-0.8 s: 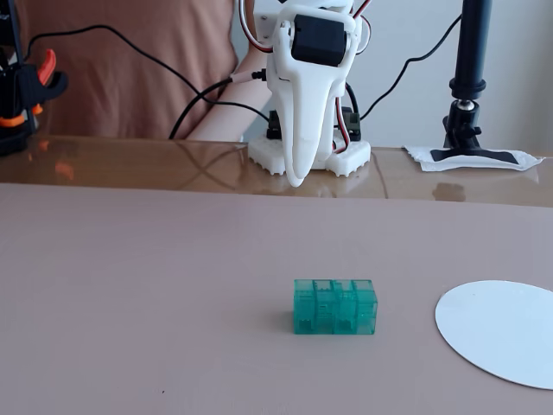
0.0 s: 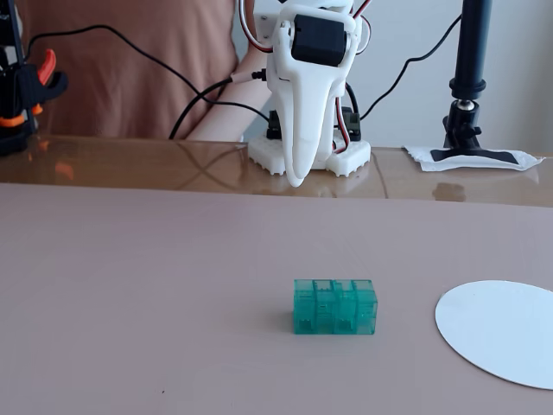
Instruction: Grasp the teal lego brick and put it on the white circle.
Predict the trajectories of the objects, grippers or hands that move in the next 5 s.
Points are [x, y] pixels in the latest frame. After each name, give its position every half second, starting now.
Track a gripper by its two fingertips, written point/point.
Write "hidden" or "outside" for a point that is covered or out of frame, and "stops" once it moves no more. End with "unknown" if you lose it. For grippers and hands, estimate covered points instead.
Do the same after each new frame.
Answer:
teal lego brick: [334, 307] [334, 307] [334, 307] [334, 307] [334, 307] [334, 307] [334, 307] [335, 307] [397, 261] [474, 205] [537, 179]
white robot gripper: [295, 185]/[300, 177] [295, 185]/[300, 177] [295, 185]/[300, 177] [298, 185]/[303, 177] [305, 189]/[311, 182] [313, 199]/[318, 195] [328, 243]/[357, 278] [323, 299]/[347, 330] [382, 263]/[406, 285] [459, 205]/[487, 221] [522, 179]/[551, 190]

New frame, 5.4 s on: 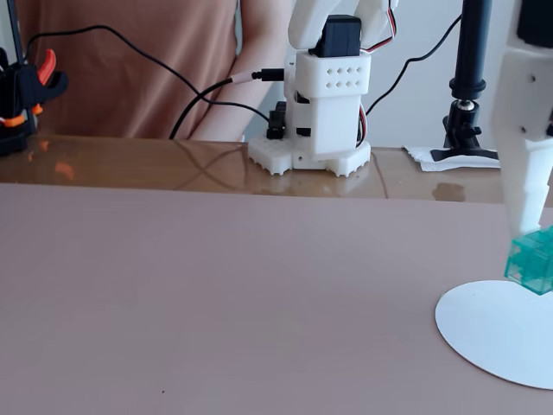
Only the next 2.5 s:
teal lego brick: [544, 258] [525, 317] stops
white robot gripper: [524, 258]/[551, 270] [519, 245]/[551, 264] outside outside [338, 116]/[345, 104] [333, 158]/[340, 148]

